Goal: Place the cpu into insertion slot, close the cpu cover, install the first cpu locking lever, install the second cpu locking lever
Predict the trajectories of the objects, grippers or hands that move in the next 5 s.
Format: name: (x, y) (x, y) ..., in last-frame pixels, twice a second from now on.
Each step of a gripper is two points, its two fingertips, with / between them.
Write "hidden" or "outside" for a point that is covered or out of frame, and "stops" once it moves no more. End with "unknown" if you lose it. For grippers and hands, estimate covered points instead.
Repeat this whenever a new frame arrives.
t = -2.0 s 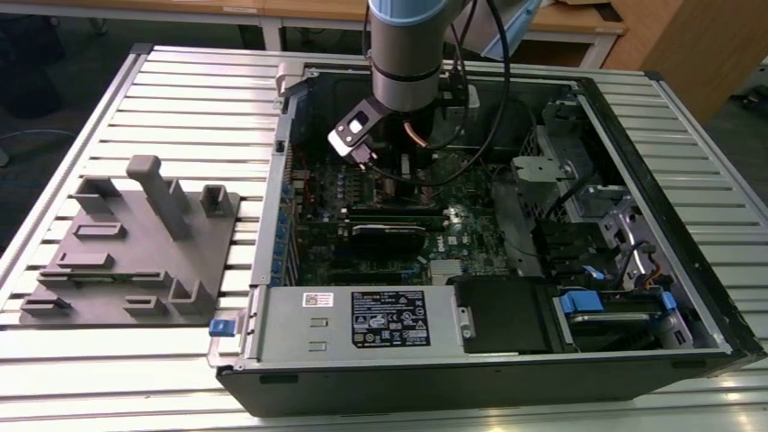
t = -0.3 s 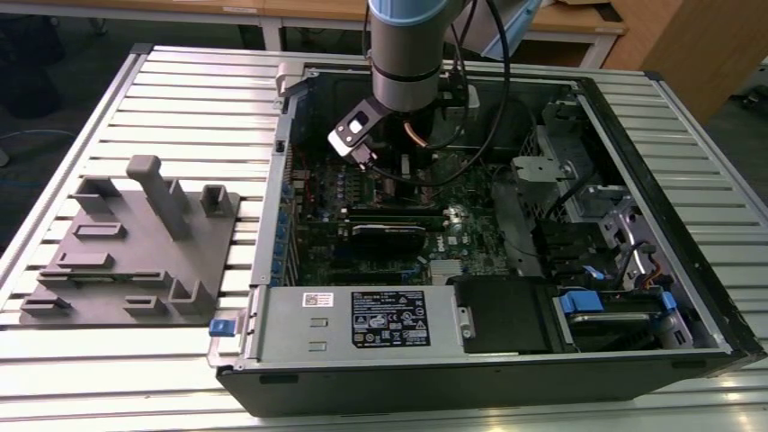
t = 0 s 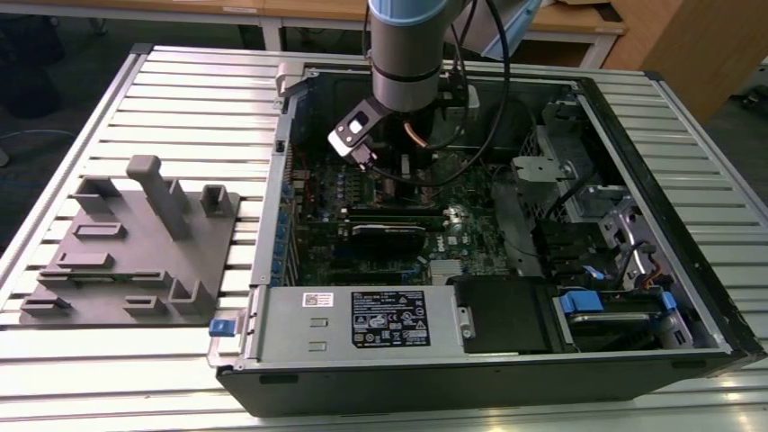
gripper: (401, 202)/(399, 180) (401, 205)/(399, 176) (401, 204)/(399, 175) (402, 200)/(400, 171) (402, 198)/(400, 169) (402, 198)/(400, 169) (402, 198)/(400, 169) (402, 195)/(400, 173) (401, 190)/(401, 180) stops

